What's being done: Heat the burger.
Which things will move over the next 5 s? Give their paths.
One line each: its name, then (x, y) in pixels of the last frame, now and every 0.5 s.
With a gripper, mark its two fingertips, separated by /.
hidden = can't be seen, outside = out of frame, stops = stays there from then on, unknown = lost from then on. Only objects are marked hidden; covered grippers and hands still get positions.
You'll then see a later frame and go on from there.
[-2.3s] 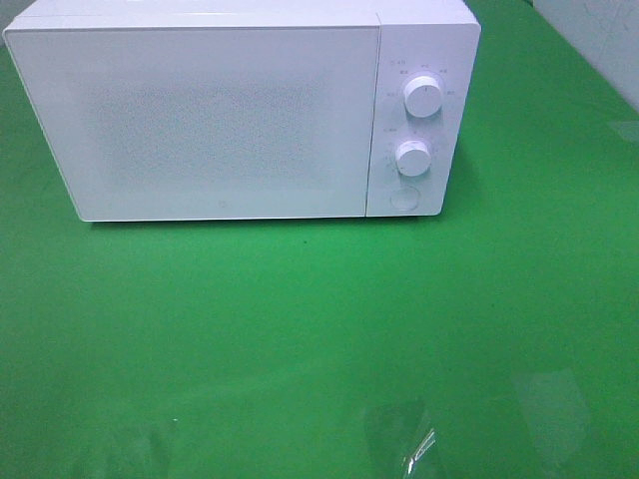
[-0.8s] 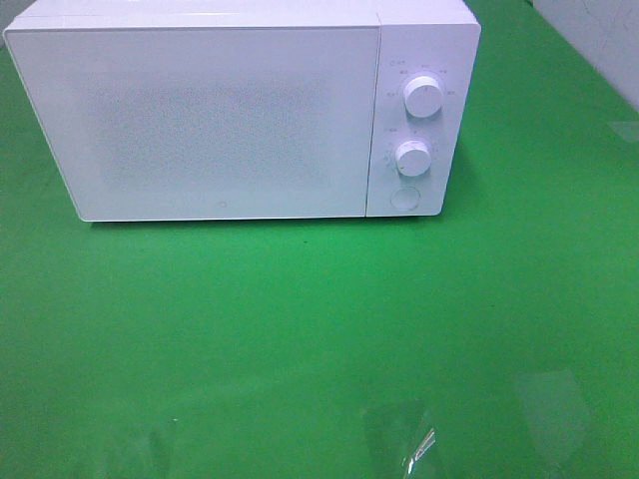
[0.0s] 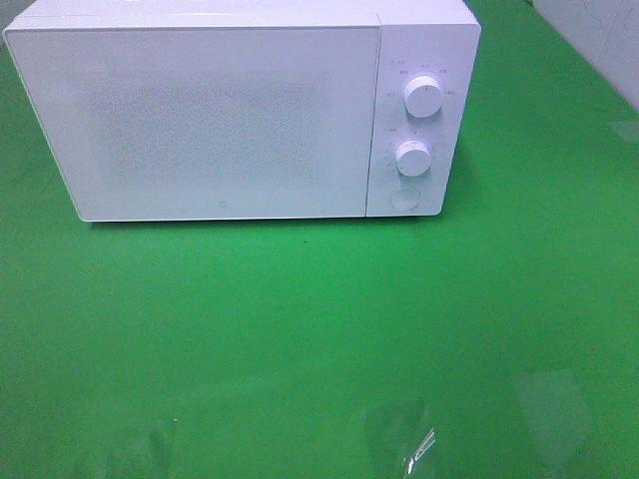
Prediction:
black robot gripper: outside outside outside (585, 133)/(591, 130) (511, 161)/(517, 159) (446, 183)/(453, 181) (420, 178)/(427, 176) (429, 186)/(432, 181) (426, 217)/(427, 211) (426, 222)/(427, 216) (419, 201)/(420, 195)

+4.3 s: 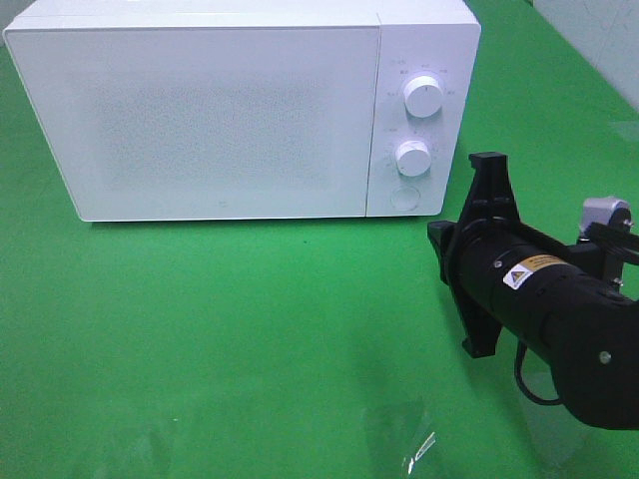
white microwave door: (200, 124) (200, 124) (200, 124) (200, 124) (200, 124) (200, 124) (198, 139) (168, 176) (127, 212) (123, 215) (119, 218)
black robot gripper: (429, 231)/(430, 225) (422, 209)/(423, 203) (411, 197)/(412, 191) (402, 198)/(403, 192) (404, 198)/(405, 192) (402, 197)/(403, 191) (400, 198)/(401, 192) (400, 199)/(401, 193) (398, 199)/(399, 193) (385, 202)/(386, 196) (372, 205)/(374, 199)

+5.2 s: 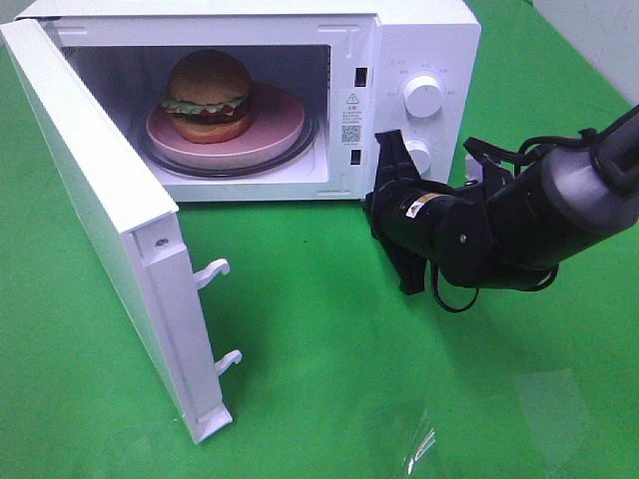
black robot gripper: (367, 206)/(368, 200) (347, 219)/(351, 214) (357, 242)/(363, 238) (381, 255)/(386, 252) (395, 236)/(395, 229) (406, 222)/(402, 201) (402, 216)/(391, 163) (344, 201)/(334, 141) (300, 194)/(294, 134) (277, 197)/(272, 135) (261, 194)/(258, 134)

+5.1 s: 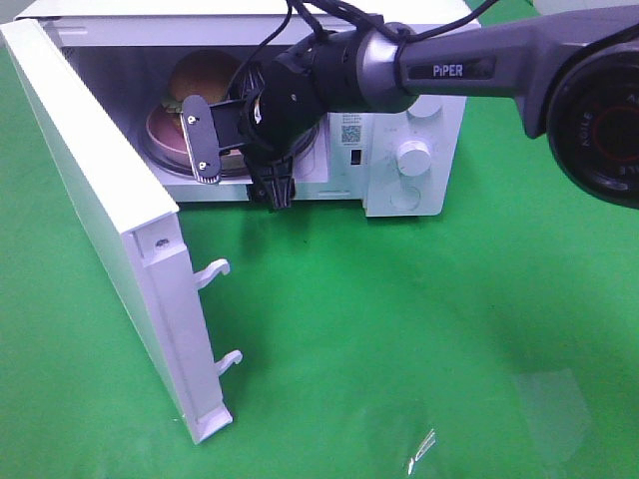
pink plate: (226, 126) (226, 126) (237, 126) (244, 132) (240, 135) (231, 138) (246, 157) (278, 185) (309, 214) (360, 229) (421, 239)
burger with lettuce: (209, 97) (209, 97) (221, 97) (227, 101) (221, 103) (212, 102) (226, 119) (257, 146) (288, 174) (336, 186) (392, 189)
black robot gripper: (258, 194)/(256, 134) (248, 184)/(248, 141) (249, 173)/(249, 153) (254, 172)/(254, 163) (260, 175)/(259, 166) (269, 174)/(268, 165) (298, 189)/(296, 180) (337, 216)/(335, 206) (377, 243)/(375, 233) (439, 260)/(437, 250) (514, 274)/(512, 264)

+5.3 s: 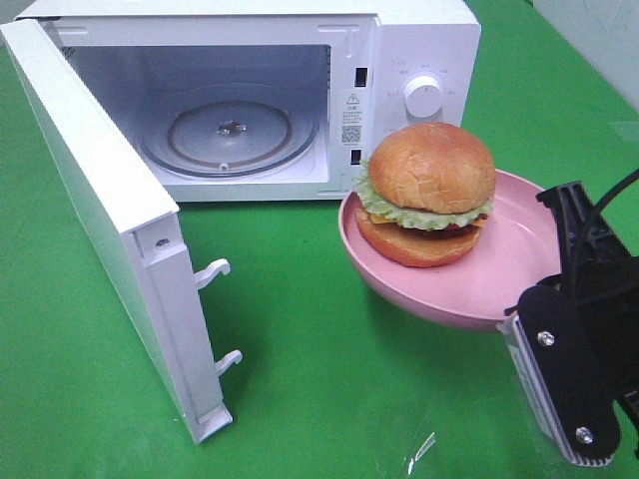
pink plate: (459, 247) (562, 249) (636, 240) (637, 249) (637, 264) hidden hidden hidden hidden hidden (637, 337)
burger with lettuce: (426, 195) (535, 191) (617, 187) hidden hidden hidden hidden hidden hidden hidden hidden
black robot gripper: (561, 286)/(559, 275) (637, 294)/(637, 283) outside outside outside (637, 316)/(637, 306) (631, 320)/(636, 311) (615, 324)/(620, 315) (596, 336)/(603, 323) (593, 351)/(611, 317) (590, 365)/(618, 311)

